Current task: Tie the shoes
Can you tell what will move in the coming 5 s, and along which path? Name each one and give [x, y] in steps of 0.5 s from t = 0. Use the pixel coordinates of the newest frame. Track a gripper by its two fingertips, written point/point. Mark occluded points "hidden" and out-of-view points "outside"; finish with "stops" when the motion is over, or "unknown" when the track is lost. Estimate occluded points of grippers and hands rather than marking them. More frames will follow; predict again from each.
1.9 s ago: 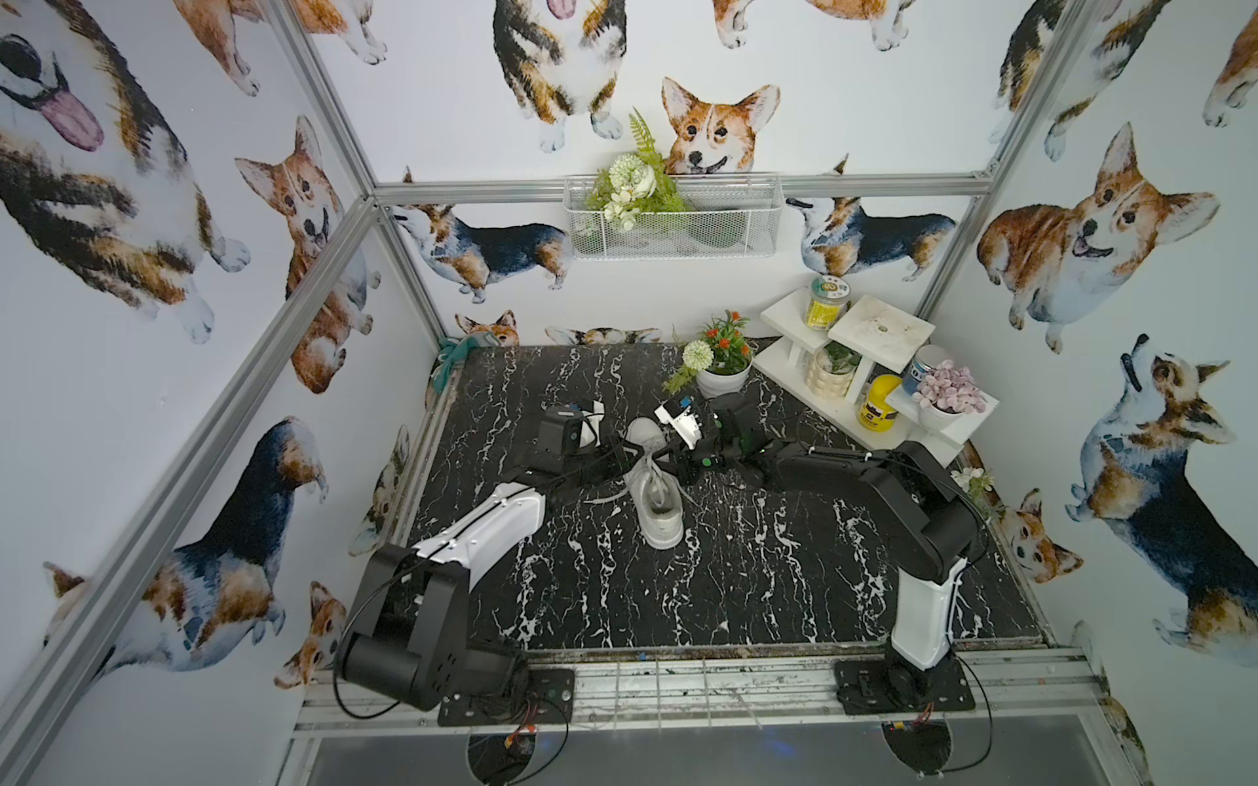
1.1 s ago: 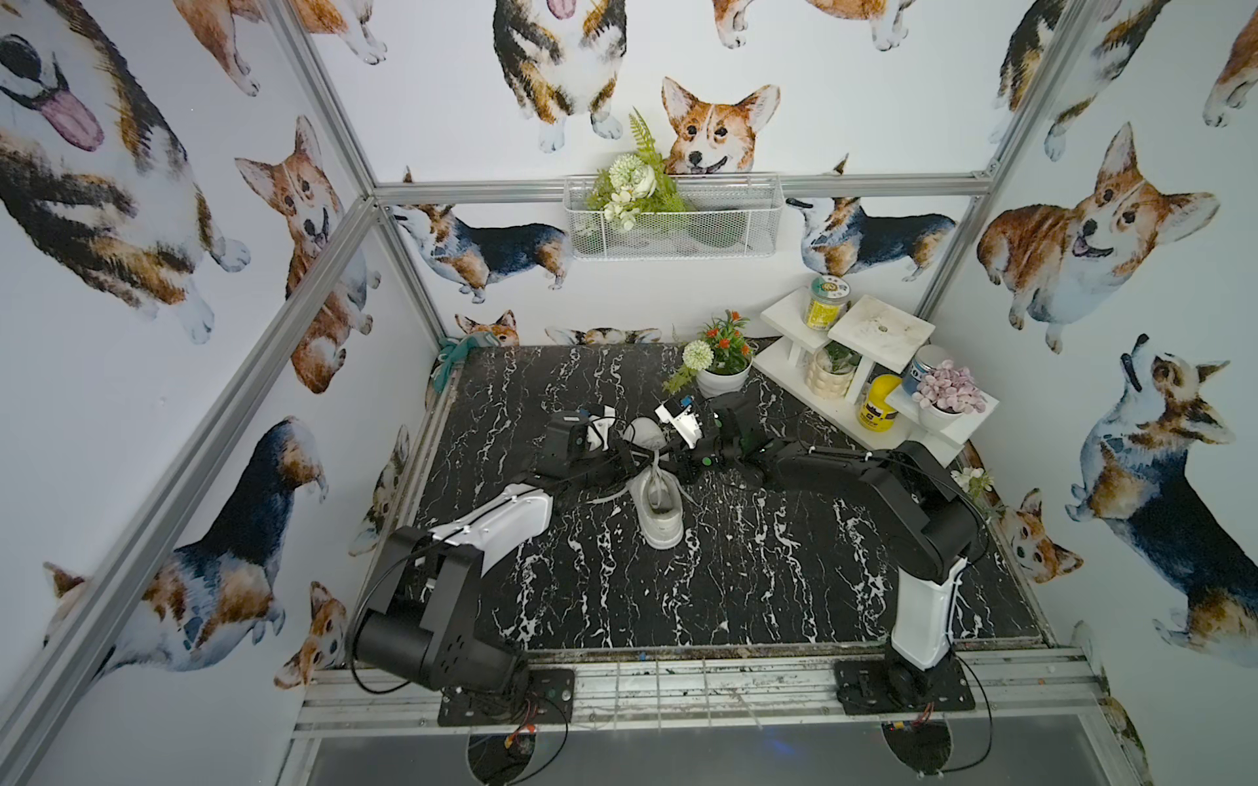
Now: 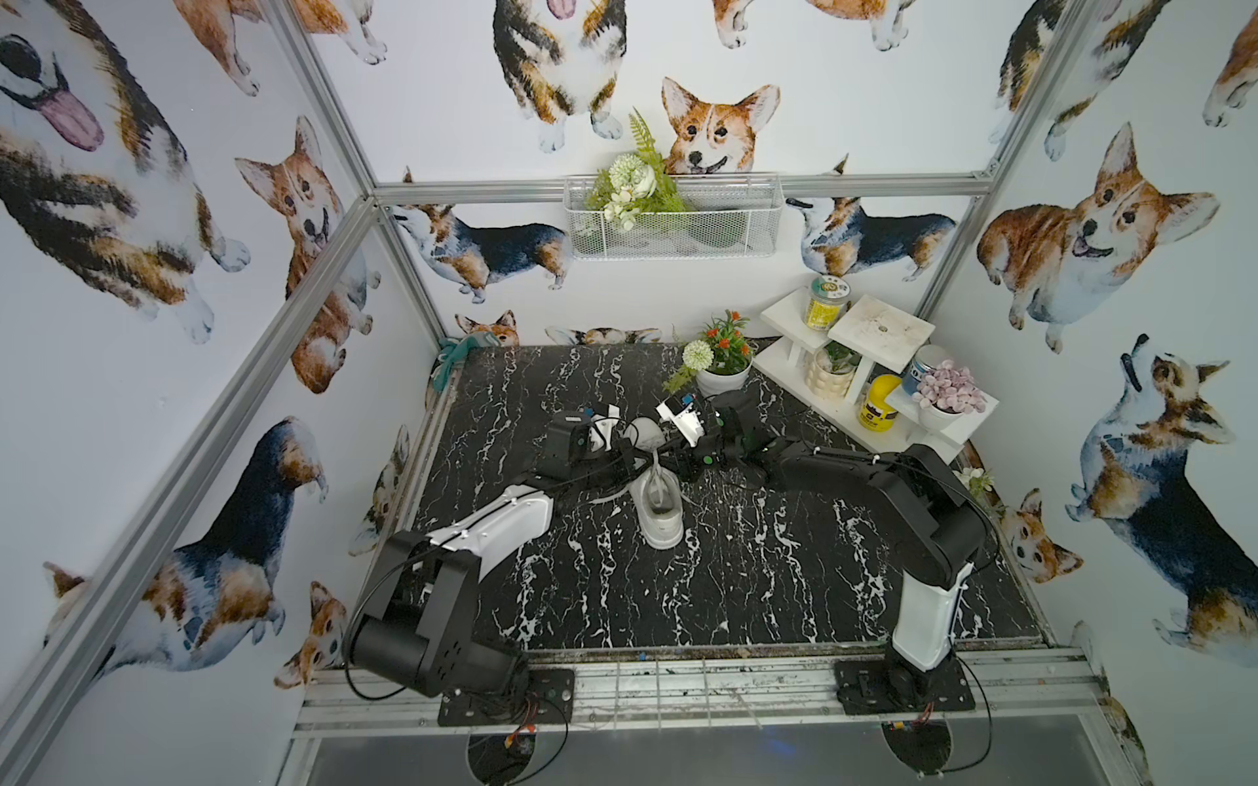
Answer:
left gripper: [653, 456]/[651, 462] [650, 454]/[649, 460] [647, 452]/[646, 458] [644, 450]/[644, 456] [642, 451]/[642, 457] [640, 452]/[640, 458] [639, 452]/[639, 458] [631, 452]/[630, 458] [616, 454]/[616, 460] [599, 459]/[599, 465] [596, 460]/[596, 466]
right gripper: [657, 452]/[658, 464] [659, 465]/[662, 476] [662, 479]/[665, 489] [664, 489]/[668, 499] [661, 488]/[665, 498] [662, 483]/[666, 490] [667, 472]/[669, 478] [671, 454]/[673, 459] [684, 438]/[685, 444] [697, 436]/[699, 442] [709, 443]/[711, 448]

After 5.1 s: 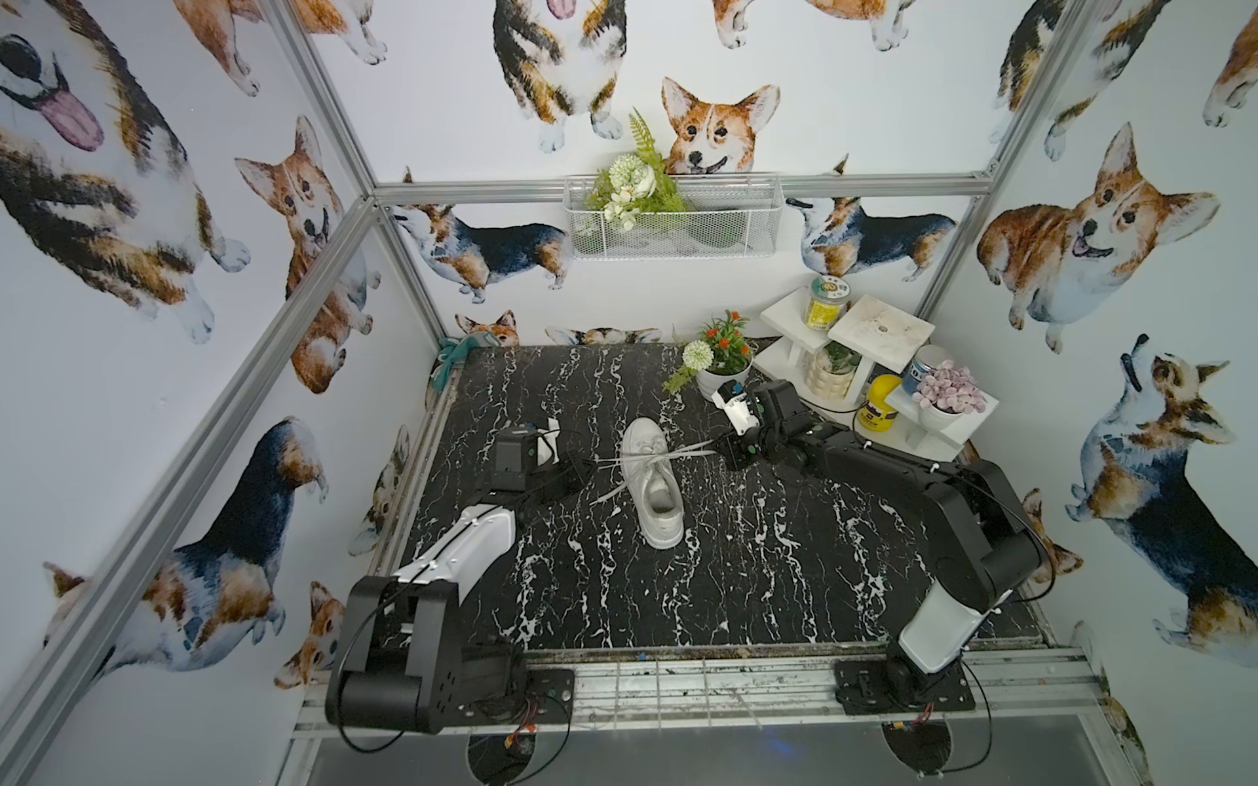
right gripper: [712, 444]/[714, 450] [700, 444]/[706, 460] [708, 458]/[711, 474] [716, 472]/[717, 488] [706, 462]/[709, 477] [683, 436]/[691, 451] [681, 433]/[686, 452] [693, 444]/[694, 463] [686, 465]/[686, 484] [679, 469]/[680, 487] [678, 461]/[679, 476]

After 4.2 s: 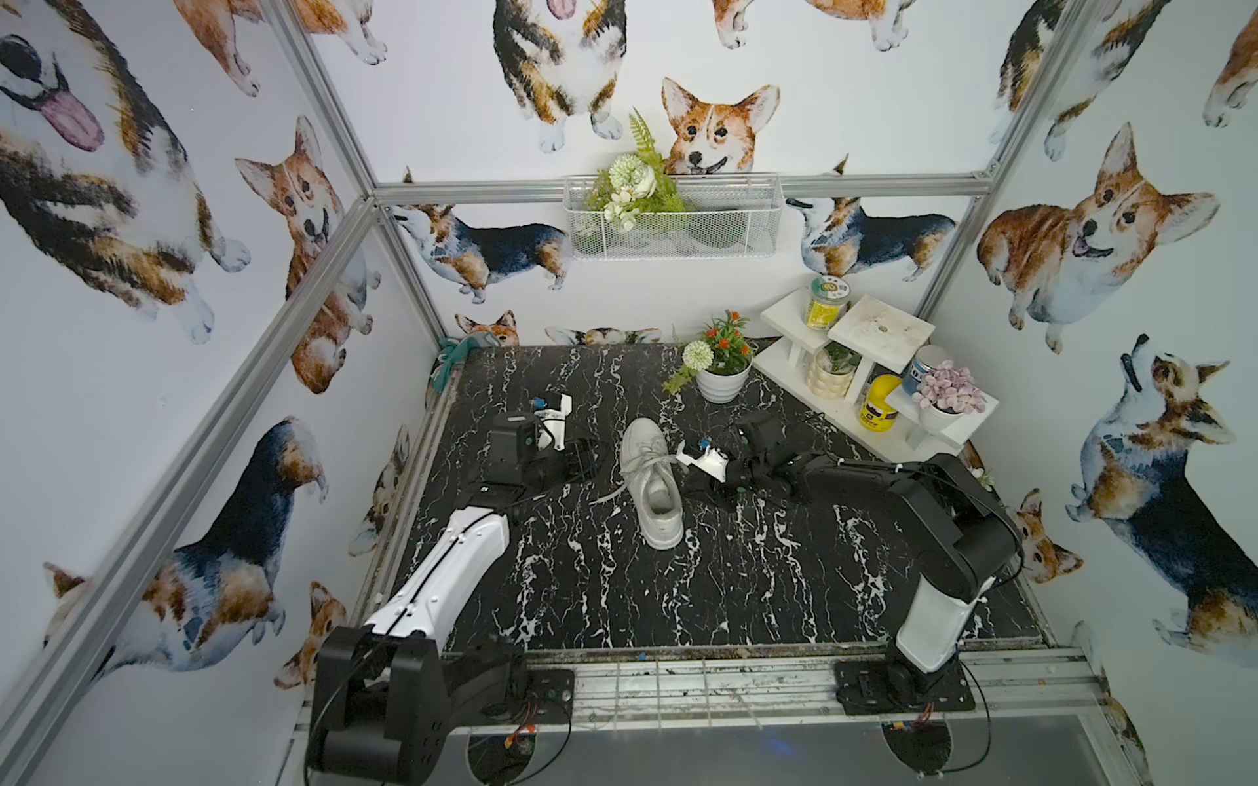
left gripper: [596, 440]/[594, 472] [596, 441]/[594, 472] [596, 441]/[594, 473] [596, 442]/[594, 474] [600, 445]/[598, 476] [605, 447]/[603, 477] [609, 450]/[607, 479] [619, 453]/[615, 478] [628, 456]/[622, 477] [634, 458]/[626, 477] [632, 451]/[628, 464]
right gripper: [680, 474]/[680, 493] [679, 466]/[679, 483] [677, 458]/[679, 472] [676, 450]/[678, 462] [683, 451]/[685, 462] [689, 453]/[691, 462] [696, 454]/[698, 462] [706, 456]/[707, 467] stops

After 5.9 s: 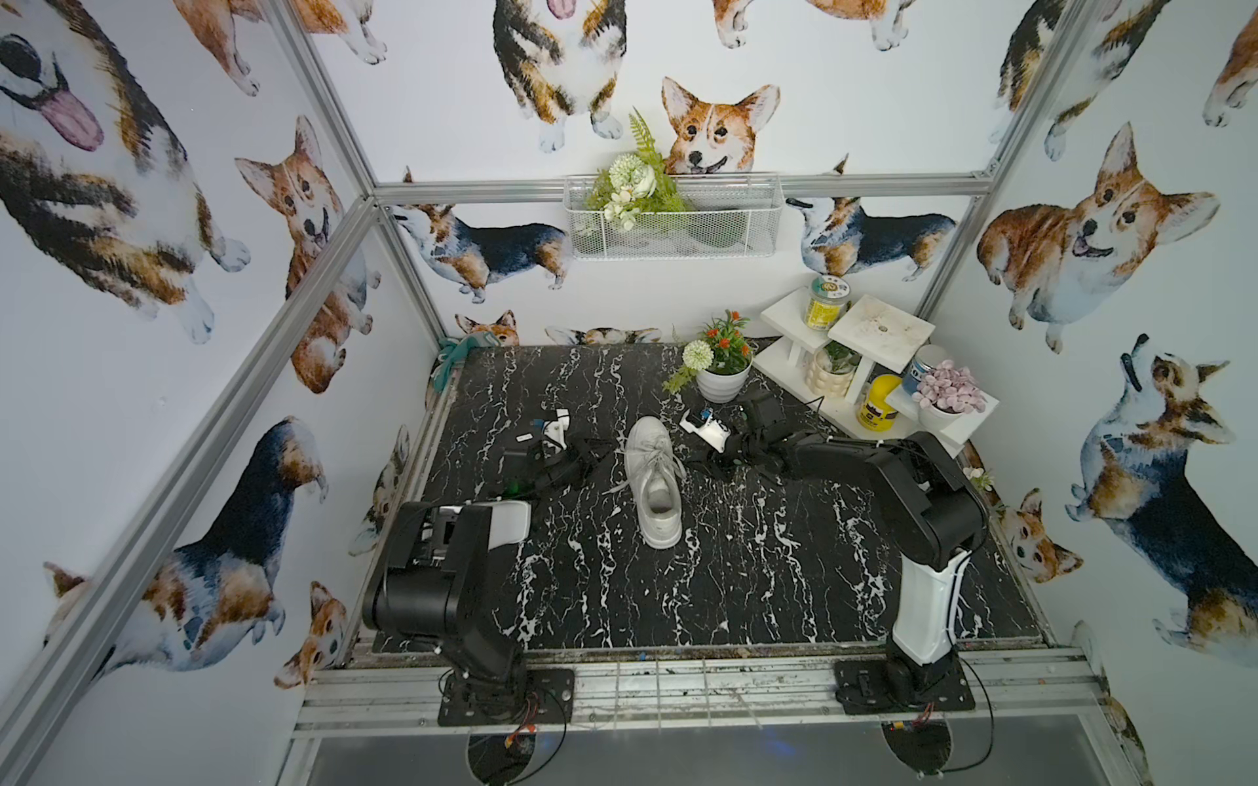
left gripper: [613, 444]/[613, 450] [604, 448]/[604, 454] [600, 450]/[600, 456] [600, 450]/[600, 456] [600, 452]/[600, 458] [600, 452]/[600, 458] [598, 448]/[598, 454] [596, 448]/[596, 454] [598, 450]/[598, 456] [592, 442]/[592, 456] [555, 429]/[561, 456]
right gripper: [684, 448]/[686, 464] [681, 445]/[683, 461] [679, 444]/[681, 459] [674, 452]/[678, 465] [675, 459]/[679, 470] [678, 456]/[680, 462] [704, 432]/[706, 440] [714, 422]/[715, 430] [715, 424]/[717, 432] [711, 424]/[715, 437] [739, 409]/[745, 430]

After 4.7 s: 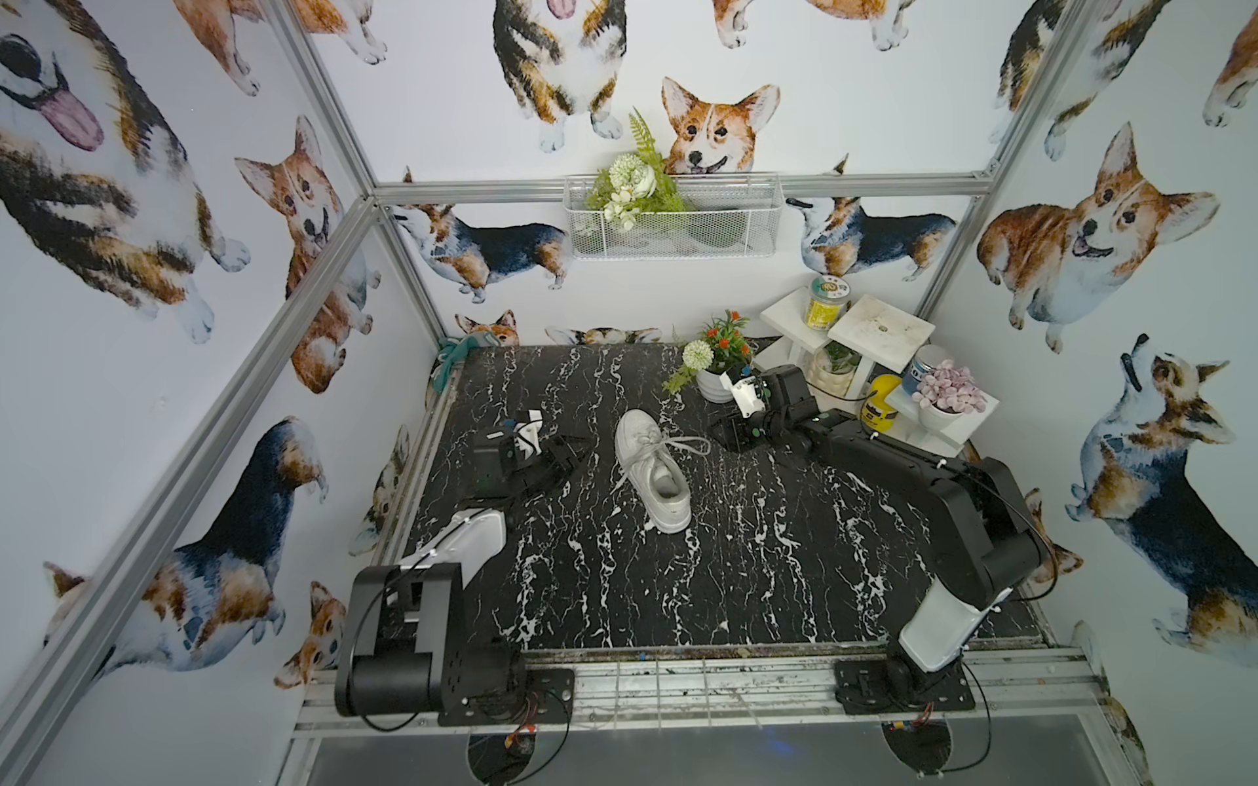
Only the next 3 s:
left gripper: [588, 436]/[588, 456] [533, 424]/[543, 456] [493, 462]/[517, 487] [492, 474]/[525, 492] [491, 481]/[534, 489] [491, 483]/[549, 479] [493, 474]/[555, 470]
right gripper: [710, 424]/[715, 440] [759, 399]/[765, 422] [835, 446]/[825, 470] [834, 466]/[825, 490] [836, 477]/[826, 500] [841, 468]/[828, 487] [841, 468]/[828, 487]

